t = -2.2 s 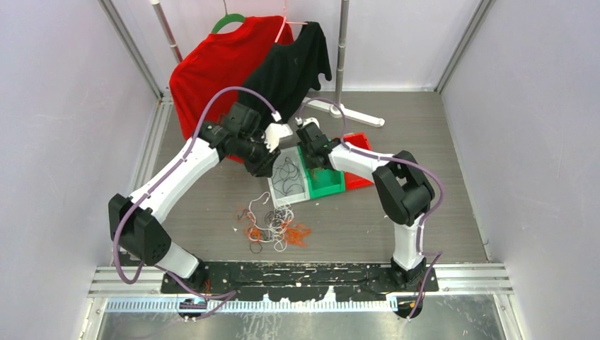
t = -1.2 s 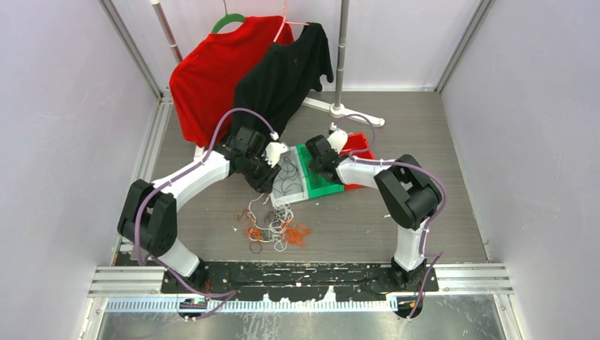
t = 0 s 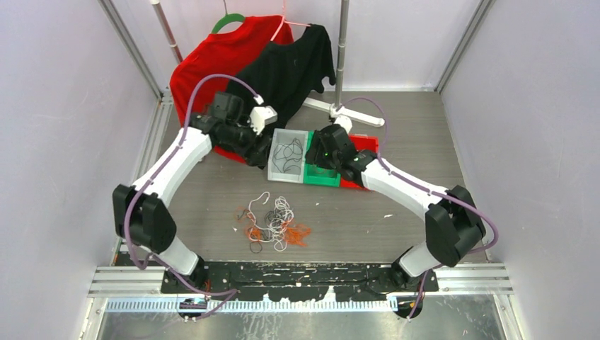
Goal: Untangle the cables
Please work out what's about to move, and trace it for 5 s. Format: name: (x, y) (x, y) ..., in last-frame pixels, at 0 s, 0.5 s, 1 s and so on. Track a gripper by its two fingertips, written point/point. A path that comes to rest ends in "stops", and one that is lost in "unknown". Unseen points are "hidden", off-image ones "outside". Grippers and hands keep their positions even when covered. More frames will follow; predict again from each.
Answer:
orange cable: (255, 228) (255, 228) (255, 228) (255, 228) (256, 217) (260, 201) (259, 195) (258, 186) (261, 169) (242, 148) (234, 137)
robot's left gripper: (255, 148)/(266, 162) (239, 194)/(243, 208) (235, 214)/(240, 228) (241, 213)/(242, 215) (237, 192)/(237, 192) (243, 180)/(243, 180) (248, 180)/(248, 180) (245, 172)/(245, 173) (241, 156)/(241, 157) (224, 116)/(224, 116) (221, 92)/(221, 92)
robot's right gripper: (305, 157)/(320, 159) (270, 212)/(283, 206) (299, 197)/(310, 196) (312, 185)/(321, 185) (302, 186)/(316, 185) (271, 205)/(286, 193) (256, 187)/(270, 176) (261, 179)/(273, 172) (282, 193)/(296, 187) stops

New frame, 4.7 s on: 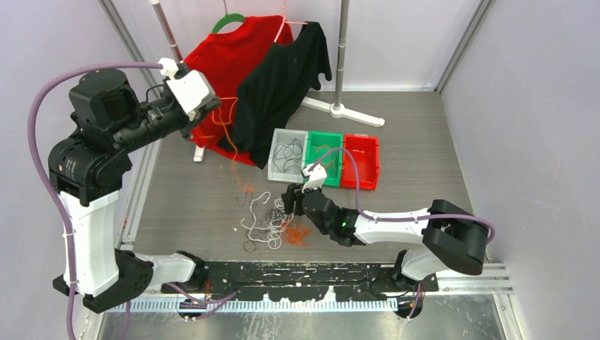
orange cable: (230, 141) (239, 133) (240, 130) (236, 124) (226, 100) (218, 42) (209, 82) (251, 138) (261, 153) (259, 162) (296, 139)
robot's left gripper: (220, 99)/(221, 100) (222, 92)/(222, 93) (225, 95)/(225, 96) (217, 77)/(217, 78) (189, 29)/(190, 30) outside (180, 19)/(181, 20) (240, 110)/(240, 110) (244, 127)/(244, 128) (249, 135)/(250, 135) (249, 147)/(258, 169)
robot's right gripper: (283, 194)/(299, 190) (268, 189)/(285, 180) (226, 170)/(242, 156) (246, 193)/(256, 187) (257, 204)/(263, 201) (264, 209)/(264, 209) (251, 214)/(268, 203) (252, 199)/(268, 179) (255, 172)/(273, 155) (251, 156)/(252, 156) (294, 129)/(294, 129)

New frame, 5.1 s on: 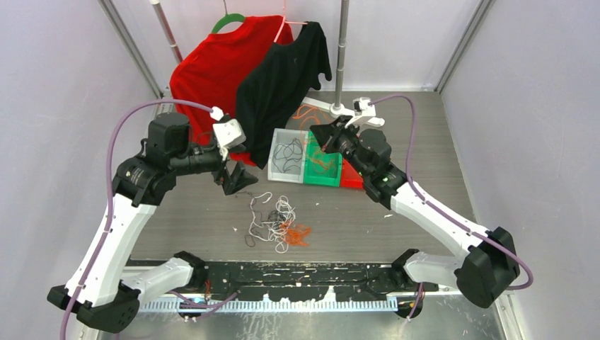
orange cable: (312, 130) (325, 145) (324, 155) (325, 160) stops
robot's left gripper: (246, 149)/(258, 178) (228, 145)/(245, 174) (222, 144)/(240, 174) (221, 144)/(239, 175) (222, 144)/(240, 175) (226, 153)/(242, 182) (228, 161)/(243, 190) (229, 164)/(243, 193) (228, 165)/(242, 194) (228, 168)/(241, 197) (228, 169)/(241, 199)
robot's right gripper: (312, 126)/(313, 126) (336, 138)/(337, 138) (332, 145)/(332, 145) (334, 152)/(341, 155) (331, 147)/(341, 150) (292, 182)/(304, 179) (304, 231)/(314, 226) (302, 228)/(310, 224) (301, 227)/(303, 226) (300, 220)/(302, 218) (300, 236)/(303, 234)

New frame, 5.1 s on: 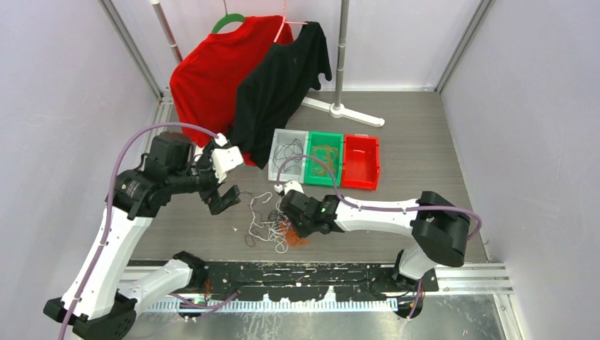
orange cable: (295, 237) (295, 235) (296, 233) (298, 228) (303, 226) stops
robot's left gripper: (228, 169)/(240, 200) (227, 175)/(239, 205) (226, 176)/(238, 207) (227, 183)/(238, 215) (242, 184)/(251, 215) (247, 180)/(255, 212) (246, 185)/(253, 217) stops
robot's right gripper: (299, 230)/(299, 230) (288, 214)/(299, 207) (301, 231)/(302, 230) (302, 216)/(302, 216) (283, 184)/(283, 184) (299, 203)/(311, 201) (319, 222)/(330, 222) (313, 221)/(318, 221) (311, 227)/(322, 227) (317, 205)/(317, 205) (305, 224)/(318, 222)

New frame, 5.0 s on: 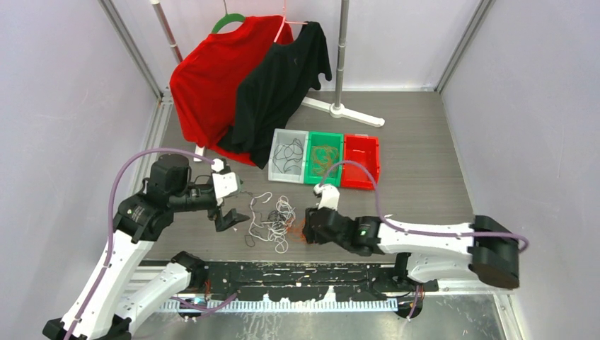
orange cable: (306, 229) (304, 226) (296, 213) (273, 202) (271, 202) (260, 193) (249, 173) (256, 177) (257, 189) (257, 193) (258, 201)
robot's left gripper: (243, 184)/(250, 216) (243, 184)/(250, 216) (244, 182)/(251, 215) (256, 184)/(261, 214) (253, 197)/(253, 199) (243, 181)/(243, 182) (237, 158)/(237, 159) (244, 167)/(244, 168) (247, 181)/(248, 181) (248, 189)/(248, 189) (252, 188)/(252, 189)
robot's right gripper: (305, 229)/(317, 226) (307, 232)/(307, 232) (302, 205)/(302, 205) (271, 196)/(271, 196) (279, 200)/(279, 200) (319, 203)/(319, 203) (319, 207)/(321, 207) (281, 191)/(298, 177) (256, 192)/(267, 176) (253, 185)/(265, 170) (234, 182)/(248, 169)

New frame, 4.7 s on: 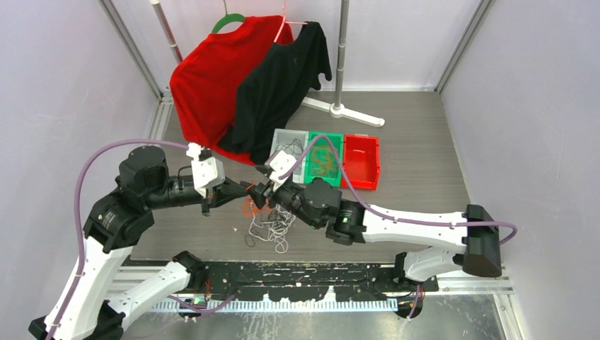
orange cable: (254, 200) (263, 201) (267, 199) (257, 190) (239, 136) (169, 75) (249, 146) (252, 162) (275, 174) (297, 141) (319, 143)
robot's left gripper: (251, 190)/(251, 190) (254, 183)/(254, 184) (250, 161)/(250, 162) (231, 143)/(231, 144) (200, 81)/(200, 82) (144, 18)/(145, 19) (222, 104)/(223, 105) (250, 139)/(250, 140) (249, 148)/(249, 149) (239, 138)/(252, 177) (223, 153)/(238, 192)
robot's right gripper: (240, 182)/(254, 167) (238, 186)/(250, 176) (267, 197)/(278, 190) (288, 203)/(299, 198) (306, 206)/(317, 203) (313, 208)/(326, 206) (298, 203)/(320, 191) (259, 192)/(281, 165) (254, 156)/(263, 149) (300, 127)/(300, 127) (325, 129)/(325, 129)

